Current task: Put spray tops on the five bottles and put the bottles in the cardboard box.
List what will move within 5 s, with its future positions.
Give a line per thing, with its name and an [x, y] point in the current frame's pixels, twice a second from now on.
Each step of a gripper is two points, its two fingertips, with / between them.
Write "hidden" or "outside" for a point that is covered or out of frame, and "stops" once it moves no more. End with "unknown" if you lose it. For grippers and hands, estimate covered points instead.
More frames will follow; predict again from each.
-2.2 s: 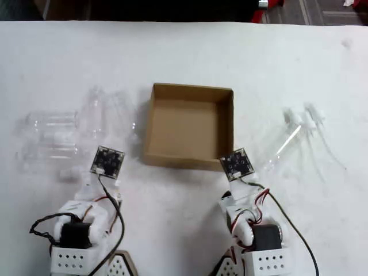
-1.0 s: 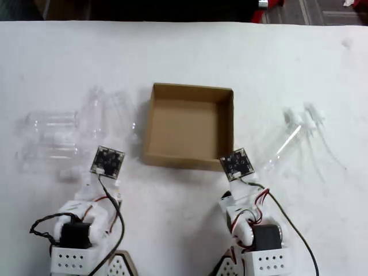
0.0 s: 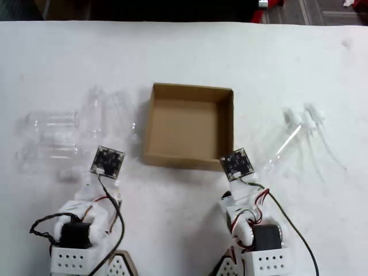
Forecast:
left gripper: [105, 185]/[109, 186] [105, 185]/[109, 186] [105, 185]/[109, 186] [105, 185]/[109, 186] [105, 185]/[109, 186] [105, 185]/[109, 186] [105, 185]/[109, 186] [101, 175]/[106, 176] [84, 165]/[89, 166] [55, 155]/[60, 156] [31, 147]/[40, 147]
right gripper: [229, 188]/[233, 186] [229, 188]/[233, 186] [229, 188]/[233, 186] [227, 167]/[232, 166] [236, 153]/[240, 152] [244, 139]/[249, 139] [244, 141]/[249, 141] [247, 141]/[252, 141] stops

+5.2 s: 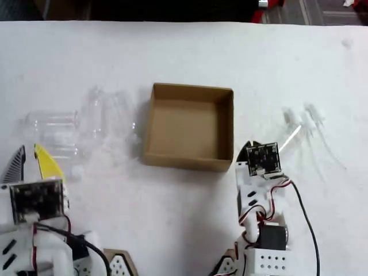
left gripper: [24, 145]/[36, 144] [16, 116]/[35, 112] [20, 122]/[41, 114] [18, 127]/[35, 115] [17, 131]/[28, 115] [18, 132]/[29, 117] [19, 132]/[29, 118] [20, 131]/[28, 116] [21, 131]/[28, 115] [23, 130]/[28, 119] [23, 125]/[28, 116]

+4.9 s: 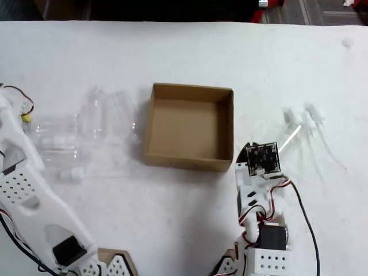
clear plastic bottle: [52, 125] [37, 109] [31, 103] [34, 102] [36, 101] [37, 101] [38, 100] [41, 87] [83, 68] [150, 80] [171, 90]
left gripper: [24, 130]/[28, 121] [22, 104]/[28, 95] [21, 95]/[27, 88] [24, 94]/[31, 87] [26, 94]/[33, 86] [27, 93]/[34, 86] [28, 92]/[36, 85] [33, 76]/[43, 71] [76, 55]/[91, 53] [144, 66]/[159, 68] [168, 78]/[180, 82]
right gripper: [248, 143]/[254, 142] [248, 143]/[254, 142] [248, 143]/[254, 142] [248, 143]/[254, 142] [248, 143]/[254, 142] [248, 143]/[254, 142] [248, 143]/[254, 142] [248, 143]/[254, 142] [250, 143]/[255, 142] [260, 142]/[265, 142] [265, 141]/[270, 142]

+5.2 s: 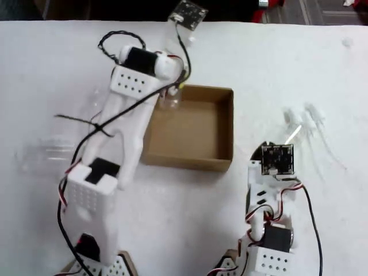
clear plastic bottle: [172, 92] [169, 93] [166, 94] [163, 96] stops
left gripper: [170, 81]/[181, 85] [167, 81]/[179, 86] [164, 82]/[176, 86] [162, 82]/[174, 86] [161, 81]/[173, 85] [159, 80]/[174, 84] [138, 71]/[159, 75] [63, 78]/[85, 81] [11, 120]/[21, 138] [49, 137]/[57, 160] [70, 140]/[73, 163]

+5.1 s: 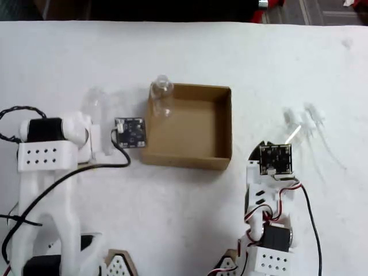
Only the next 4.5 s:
clear plastic bottle: hidden hidden [55, 152] [55, 152] [55, 152] [56, 153] [60, 151] [79, 141] [104, 126] [129, 112]
left gripper: [72, 140]/[74, 163] [78, 142]/[81, 163] [76, 143]/[79, 163] [78, 143]/[80, 163] [79, 144]/[80, 163] [79, 147]/[81, 162] [83, 148]/[84, 159] [96, 135]/[101, 145] [115, 116]/[125, 125] [134, 96]/[150, 104]
right gripper: [263, 141]/[269, 141] [263, 141]/[269, 141] [263, 141]/[269, 141] [263, 141]/[269, 141] [263, 141]/[269, 141] [263, 141]/[269, 141] [263, 141]/[269, 141] [255, 141]/[261, 142] [242, 143]/[247, 142] [229, 144]/[234, 143]

